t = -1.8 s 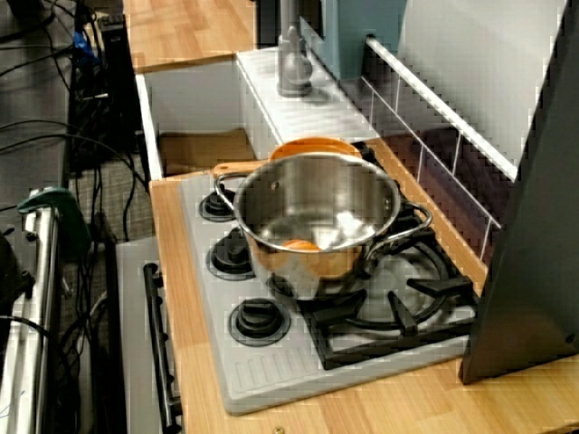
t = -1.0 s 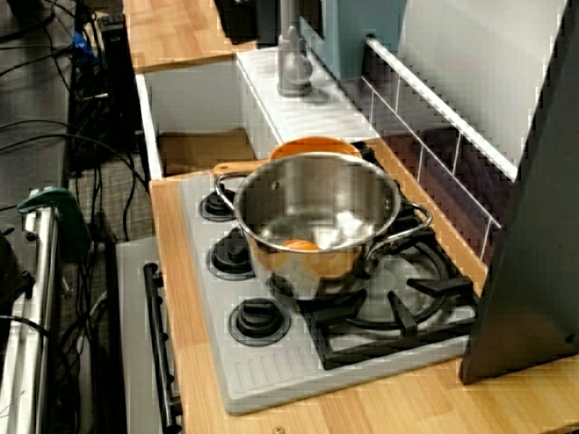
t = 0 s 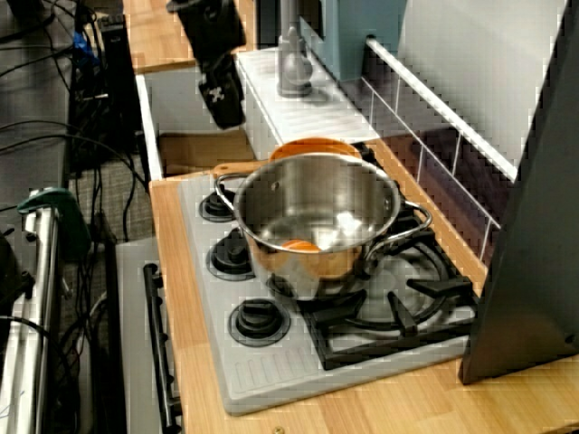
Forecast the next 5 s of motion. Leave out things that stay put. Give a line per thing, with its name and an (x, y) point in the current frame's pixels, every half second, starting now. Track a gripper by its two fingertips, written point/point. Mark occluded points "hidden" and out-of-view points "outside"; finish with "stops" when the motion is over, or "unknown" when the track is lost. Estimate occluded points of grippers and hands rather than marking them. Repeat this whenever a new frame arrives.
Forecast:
orange frying pan: (306, 165) (306, 165) (306, 165) (306, 165) (306, 165) (305, 162) (303, 157) (301, 131) (298, 94) (301, 73) (305, 74)
black robot gripper: (232, 125)/(238, 99) (237, 141)/(243, 114) (244, 165)/(250, 137) (239, 175)/(246, 149) (234, 184)/(242, 161) (233, 182)/(240, 164) (235, 174)/(240, 160) (233, 150)/(237, 134) (226, 116)/(232, 96) (224, 96)/(232, 73) (227, 97)/(236, 69)

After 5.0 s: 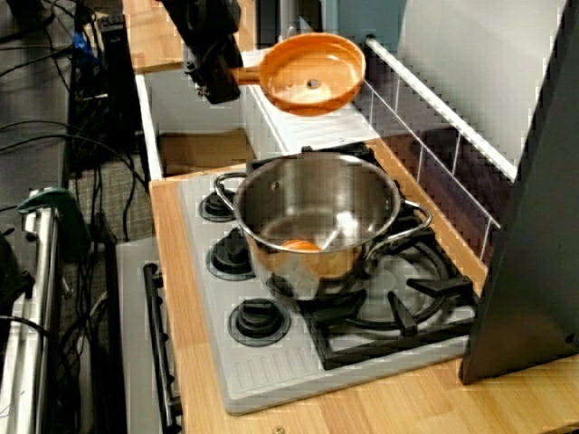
orange frying pan: (305, 74) (294, 72) (284, 65) (277, 74) (272, 83) (283, 82) (312, 66) (342, 29) (344, 7) (336, 0) (318, 0)
black robot gripper: (227, 97)/(236, 69) (218, 100)/(226, 68) (215, 101)/(218, 65) (213, 114)/(213, 76) (213, 123)/(212, 85) (218, 119)/(219, 82) (234, 95)/(242, 64) (257, 52)/(266, 26) (260, 27)/(268, 6) (247, 18)/(255, 0) (226, 14)/(234, 0)

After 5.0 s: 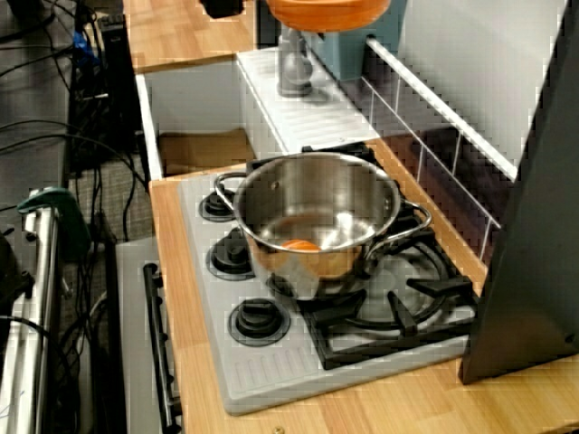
orange frying pan: (318, 0) (300, 0) (286, 2) (292, 34) (302, 77) (305, 122) (310, 153) (312, 165) (313, 156) (318, 113) (324, 70)
black robot gripper: (226, 14)/(234, 0) (203, 15)/(213, 0) (187, 20)/(200, 0) (187, 45)/(210, 17) (192, 82)/(220, 52) (191, 120)/(221, 88) (194, 147)/(225, 114) (200, 159)/(231, 127) (208, 152)/(235, 123) (221, 118)/(241, 90) (234, 83)/(247, 57)

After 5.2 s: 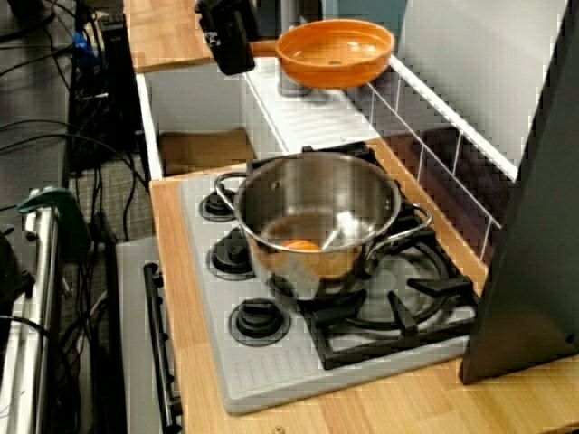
orange frying pan: (327, 53) (300, 45) (282, 66) (270, 88) (274, 119) (285, 147) (289, 162) stops
black robot gripper: (240, 69)/(250, 44) (224, 63)/(231, 41) (209, 79)/(216, 59) (198, 100)/(207, 80) (204, 133)/(213, 112) (215, 161)/(224, 139) (218, 170)/(228, 148) (217, 157)/(227, 135) (216, 144)/(226, 121) (228, 126)/(240, 100) (259, 108)/(272, 80)

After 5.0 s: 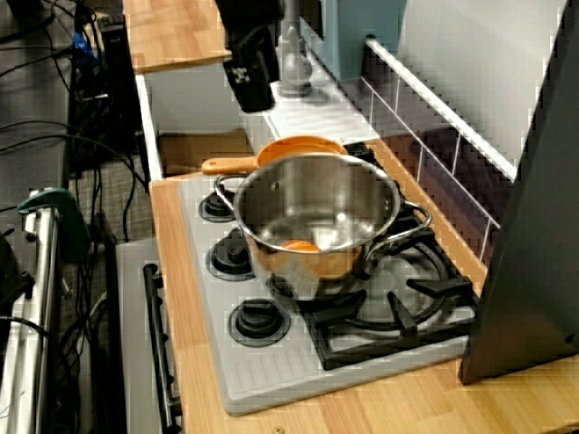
steel pot: (318, 224) (317, 224) (317, 223) (316, 221) (316, 220) (313, 218) stops
black robot gripper: (259, 108)/(272, 80) (279, 156)/(297, 123) (288, 190)/(304, 160) (296, 224)/(312, 197) (305, 258)/(320, 234) (307, 252)/(315, 239) (299, 211)/(306, 199) (290, 178)/(297, 167) (280, 164)/(288, 153) (268, 127)/(275, 115) (258, 83)/(266, 72)

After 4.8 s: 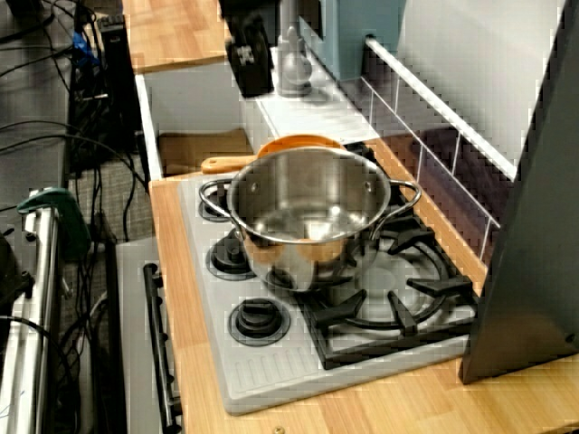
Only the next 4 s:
black robot gripper: (258, 94)/(265, 82) (262, 75)/(269, 65) (278, 88)/(285, 79) (294, 101)/(301, 92) (298, 120)/(305, 111) (298, 136)/(304, 127) (295, 145)/(302, 136) (292, 151)/(299, 141) (288, 154)/(294, 143)

